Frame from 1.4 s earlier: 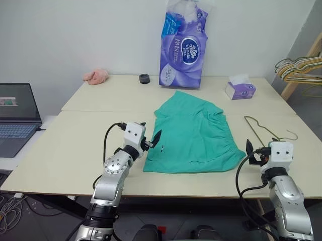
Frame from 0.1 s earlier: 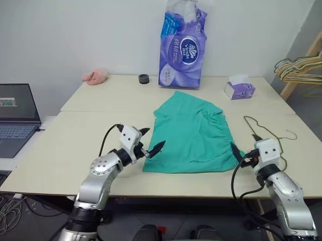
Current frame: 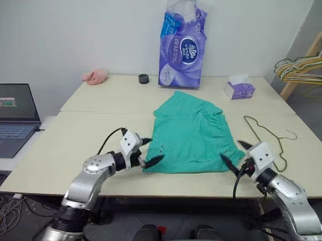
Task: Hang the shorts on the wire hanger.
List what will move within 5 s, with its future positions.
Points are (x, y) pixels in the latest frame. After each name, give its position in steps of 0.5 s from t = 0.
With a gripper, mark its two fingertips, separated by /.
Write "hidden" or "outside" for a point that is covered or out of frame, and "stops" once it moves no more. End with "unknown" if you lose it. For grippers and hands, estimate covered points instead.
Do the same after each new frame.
teal green shorts: (192, 137) (191, 136) (190, 136) (190, 136) (186, 139) (185, 150) (185, 157) (186, 158) (184, 159) stops
olive green wire hanger: (271, 139) (270, 139) (269, 138) (268, 138) (268, 138) (268, 138) (268, 138) (268, 138) (265, 135) (263, 134) (256, 134)
left gripper: (152, 140)/(165, 156) (156, 149)/(164, 160) (160, 158)/(163, 163) (162, 162)/(163, 165) (158, 173)/(158, 175) (155, 191)/(156, 195) (158, 197)/(157, 207) (171, 172)/(172, 193) (182, 145)/(188, 170) (186, 139)/(191, 163) (186, 137)/(192, 161)
right gripper: (237, 141)/(220, 154) (235, 145)/(225, 161) (232, 149)/(229, 169) (226, 149)/(231, 168) (221, 153)/(226, 161) (227, 169)/(229, 171) (231, 175)/(236, 186) (253, 148)/(248, 165) (277, 135)/(264, 150) (273, 149)/(269, 154) (273, 154)/(272, 156)

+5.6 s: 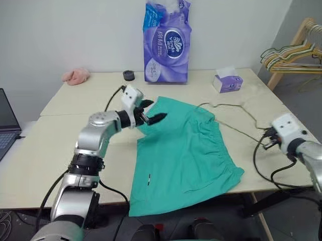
olive green wire hanger: (234, 118) (201, 121) (188, 122) (182, 123) (183, 125) (185, 143) (191, 161) (192, 151) (191, 150) (192, 148) (194, 143)
left gripper: (154, 102)/(168, 114) (152, 114)/(161, 126) (157, 129)/(162, 140) (160, 142)/(162, 147) (162, 145)/(162, 147) (157, 155)/(158, 157) (163, 159)/(163, 162) (163, 157)/(164, 160) (165, 156)/(165, 159) (166, 153)/(166, 157) (170, 138)/(172, 151)
right gripper: (265, 131)/(263, 134) (234, 121)/(234, 124) (223, 117)/(223, 120) (218, 118)/(218, 122) (216, 119)/(214, 130) (228, 126)/(220, 150) (221, 144)/(218, 168) (223, 150)/(220, 167) (219, 157)/(217, 165) (216, 162)/(215, 164) (217, 161)/(216, 164)

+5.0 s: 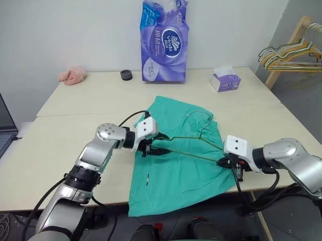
teal green shorts: (179, 159) (179, 159) (179, 159) (179, 159) (179, 159) (179, 159) (179, 159) (179, 159) (178, 158) (177, 153) (177, 147)
olive green wire hanger: (194, 143) (236, 137) (256, 150) (258, 154) (243, 152) (259, 143) (250, 145) (243, 145) (232, 140) (225, 126) (219, 112)
left gripper: (170, 138)/(172, 151) (148, 125)/(153, 134) (158, 136)/(161, 146) (158, 137)/(161, 147) (157, 137)/(160, 147) (157, 137)/(160, 147) (158, 137)/(161, 147) (157, 138)/(161, 148) (157, 137)/(161, 147) (157, 131)/(162, 140) (157, 123)/(163, 132)
right gripper: (217, 161)/(216, 164) (251, 166)/(250, 168) (264, 183)/(263, 185) (265, 190)/(264, 192) (253, 188)/(252, 190) (261, 176)/(260, 178) (252, 175)/(251, 177) (248, 176)/(247, 178) (237, 167)/(237, 169) (229, 152)/(228, 155) (221, 139)/(220, 141)

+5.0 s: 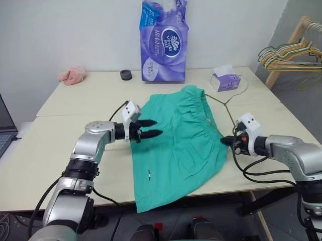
teal green shorts: (177, 147) (171, 152) (168, 153) (167, 155) (168, 157) (168, 157) (168, 156) (167, 156) (167, 156) (172, 156) (173, 157)
olive green wire hanger: (219, 112) (199, 120) (190, 128) (188, 130) (186, 132) (186, 132) (185, 131) (184, 129) (184, 128) (179, 129) (179, 130)
left gripper: (157, 123)/(163, 132) (154, 91)/(159, 112) (162, 100)/(162, 122) (163, 116)/(164, 130) (163, 131)/(165, 135) (163, 132)/(165, 136) (162, 131)/(163, 135) (160, 130)/(161, 134) (158, 130)/(160, 134) (155, 132)/(156, 135) (156, 134)/(157, 138)
right gripper: (221, 139)/(220, 141) (212, 141)/(211, 143) (208, 142)/(207, 144) (208, 143)/(207, 145) (208, 144)/(207, 146) (212, 143)/(211, 149) (217, 140)/(214, 152) (218, 143)/(210, 152) (207, 151)/(205, 153) (218, 144)/(216, 146) (220, 145)/(218, 147)

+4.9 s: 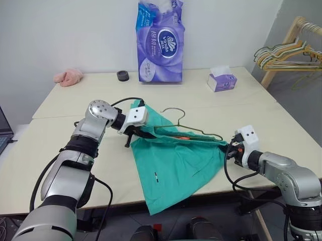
teal green shorts: (172, 157) (176, 157) (176, 158) (179, 158) (182, 158) (185, 159) (187, 159) (187, 159) (187, 159) (190, 158) (193, 158)
olive green wire hanger: (178, 131) (183, 126) (179, 131) (180, 133) (183, 134) (187, 136) (189, 138) (189, 138) (189, 139) (191, 136) (194, 135)
left gripper: (155, 134)/(156, 138) (159, 132)/(160, 136) (156, 136)/(157, 140) (154, 135)/(156, 139) (157, 136)/(158, 140) (160, 138)/(161, 141) (162, 139)/(163, 143) (163, 140)/(164, 144) (163, 141)/(164, 145) (161, 136)/(163, 143) (159, 131)/(162, 141)
right gripper: (220, 146)/(218, 147) (222, 145)/(221, 146) (223, 144)/(221, 146) (227, 142)/(225, 144) (226, 139)/(223, 147) (226, 137)/(221, 151) (226, 138)/(220, 154) (219, 138)/(216, 150) (212, 139)/(211, 147) (214, 142)/(213, 148) (219, 143)/(217, 147)

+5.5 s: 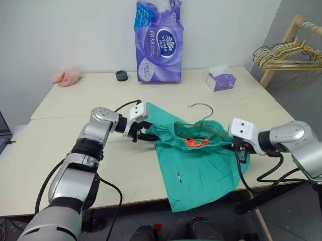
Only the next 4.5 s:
teal green shorts: (196, 157) (197, 160) (199, 164) (198, 162) (198, 161) (198, 160) (215, 153) (248, 143) (298, 131) (312, 132)
olive green wire hanger: (197, 133) (197, 135) (198, 138) (198, 134) (199, 131) (200, 128) (240, 123) (299, 116) hidden hidden
left gripper: (156, 125)/(161, 139) (155, 122)/(157, 131) (151, 118)/(152, 125) (151, 114)/(153, 122) (149, 108)/(153, 118) (147, 103)/(154, 114) (182, 104)/(189, 118) (228, 101)/(235, 118) (257, 91)/(266, 112) (284, 88)/(292, 113)
right gripper: (223, 144)/(221, 147) (225, 147)/(223, 150) (227, 151)/(225, 154) (225, 149)/(223, 151) (224, 148)/(222, 150) (224, 146)/(222, 149) (246, 150)/(244, 152) (284, 151)/(282, 153) outside outside

